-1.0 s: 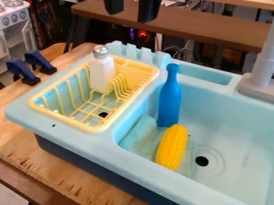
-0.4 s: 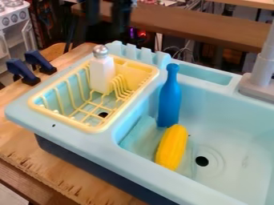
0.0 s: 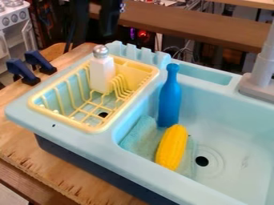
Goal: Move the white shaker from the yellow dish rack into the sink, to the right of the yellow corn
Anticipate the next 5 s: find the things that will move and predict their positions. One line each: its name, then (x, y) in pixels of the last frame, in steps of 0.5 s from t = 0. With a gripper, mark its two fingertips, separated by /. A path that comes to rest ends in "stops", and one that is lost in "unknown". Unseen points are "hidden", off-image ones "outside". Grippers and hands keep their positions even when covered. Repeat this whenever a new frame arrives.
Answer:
white shaker with silver cap: (102, 71) (102, 71) (102, 71) (102, 71) (102, 71) (98, 65) (107, 19) (158, 23) (208, 27) (223, 105) (246, 147)
black robot gripper: (80, 26)/(108, 35) (78, 39)/(104, 48) (81, 45)/(105, 54) (86, 49)/(107, 58) (91, 54)/(107, 60) (86, 46)/(102, 52) (94, 0)/(109, 4) (137, 0)/(154, 4) (181, 0)/(199, 4) (208, 85)/(228, 93) (240, 128)/(261, 142)

